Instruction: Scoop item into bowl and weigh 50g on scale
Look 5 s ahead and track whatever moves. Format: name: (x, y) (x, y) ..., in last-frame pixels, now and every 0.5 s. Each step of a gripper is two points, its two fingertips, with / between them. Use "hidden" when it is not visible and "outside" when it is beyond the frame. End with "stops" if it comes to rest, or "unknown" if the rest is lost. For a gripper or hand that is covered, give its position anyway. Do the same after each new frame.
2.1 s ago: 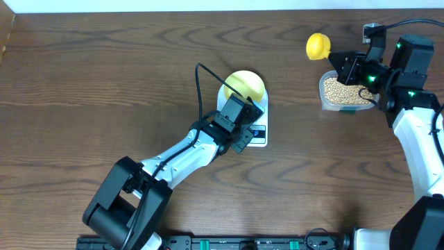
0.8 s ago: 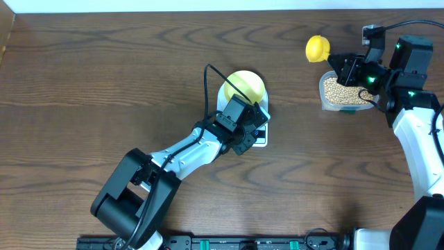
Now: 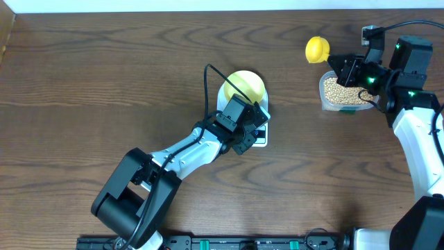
robot's left gripper: (249, 132)/(249, 133) (249, 131)/(250, 132) (249, 131)/(250, 132) (249, 122)/(249, 123) (244, 120)/(245, 121) (229, 119)/(241, 132) (202, 111)/(224, 135) (200, 115)/(217, 141) stops
robot's right gripper: (329, 59)/(329, 59) (329, 60)/(329, 60) (329, 60)/(329, 60) (329, 59)/(329, 59) (329, 59)/(329, 59) (329, 59)/(329, 59) (329, 59)/(329, 59) (329, 59)/(329, 59) (331, 55)/(331, 55) (330, 58)/(330, 58) (337, 51)/(337, 51)

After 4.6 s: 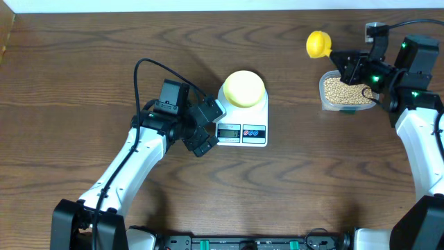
yellow measuring scoop: (321, 46) (325, 45) (328, 44) (332, 42) (332, 42) (332, 42) stops
robot's left gripper: (200, 115)/(217, 141) (200, 115)/(217, 141) (200, 115)/(217, 141) (200, 115)/(217, 141) (199, 102)/(217, 129) (195, 81)/(216, 107) (169, 88)/(195, 110) (185, 116)/(200, 147) (186, 109)/(199, 140) (178, 103)/(192, 134) (180, 103)/(194, 134)
robot's right gripper: (331, 54)/(331, 54) (337, 51)/(337, 51) (341, 51)/(341, 51) stops

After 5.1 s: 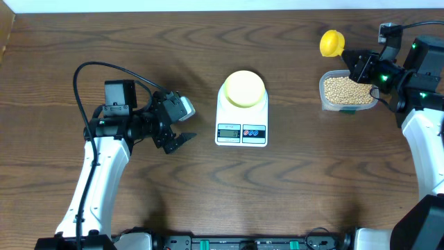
yellow measuring scoop: (334, 45) (334, 45) (334, 45) (334, 45) (337, 45) (349, 41) (361, 38) (364, 45) (365, 60) (367, 75) (371, 83)
robot's right gripper: (343, 54)/(343, 54) (343, 54)/(343, 54) (343, 54)/(343, 54) (343, 54)/(343, 54) (346, 54)/(346, 54) (354, 52)/(354, 52) (370, 44)/(370, 44) (370, 50)/(370, 50) (369, 68)/(369, 68) (371, 75)/(371, 75) (374, 80)/(374, 80)

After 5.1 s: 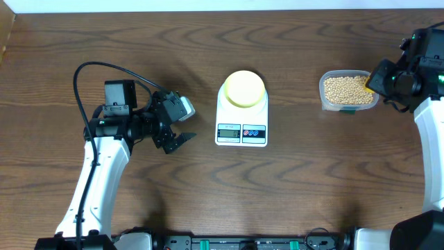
yellow measuring scoop: (371, 84) hidden hidden (361, 85) (365, 88) (368, 89) (365, 91) (359, 90) (352, 89) stops
robot's right gripper: (377, 80)/(377, 80) (384, 85)/(384, 85) (372, 69)/(372, 69) (363, 79)/(363, 79) (365, 84)/(365, 84) (367, 84)/(367, 84) (364, 85)/(364, 85) (353, 85)/(353, 85) (348, 86)/(348, 86) (352, 87)/(352, 87) (357, 90)/(357, 90)

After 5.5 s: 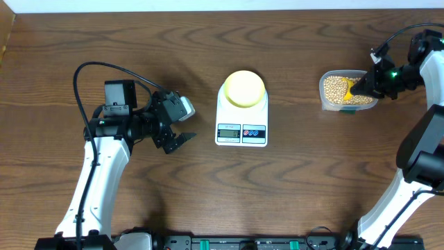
yellow measuring scoop: (350, 89) (354, 89) (362, 88) (366, 86) (361, 78) (331, 71) (295, 72) (273, 74) (257, 80) (253, 87) (250, 77)
robot's right gripper: (352, 91)/(352, 91) (364, 91)/(364, 91) (373, 93)/(373, 93) (379, 91)/(379, 91) (373, 84)/(373, 84) (342, 76)/(342, 76) (306, 75)/(306, 75) (273, 75)/(273, 75) (266, 80)/(266, 80) (258, 88)/(258, 88) (256, 78)/(256, 78)

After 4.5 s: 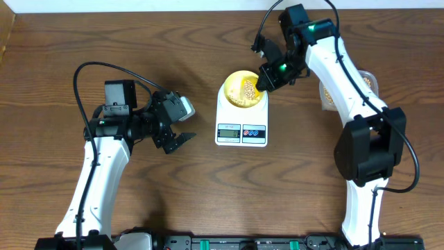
yellow measuring scoop: (253, 87) (250, 77) (243, 77) (247, 71) (274, 69) (316, 71) (358, 72) (367, 80) (371, 83) (370, 87) (366, 90)
robot's right gripper: (258, 88)/(258, 88) (256, 78)/(256, 78) (252, 80)/(252, 80) (257, 77)/(257, 77) (261, 70)/(261, 70) (328, 56)/(328, 56) (368, 72)/(368, 72) (371, 78)/(371, 78) (369, 81)/(369, 81) (367, 82)/(367, 82) (350, 92)/(350, 92)

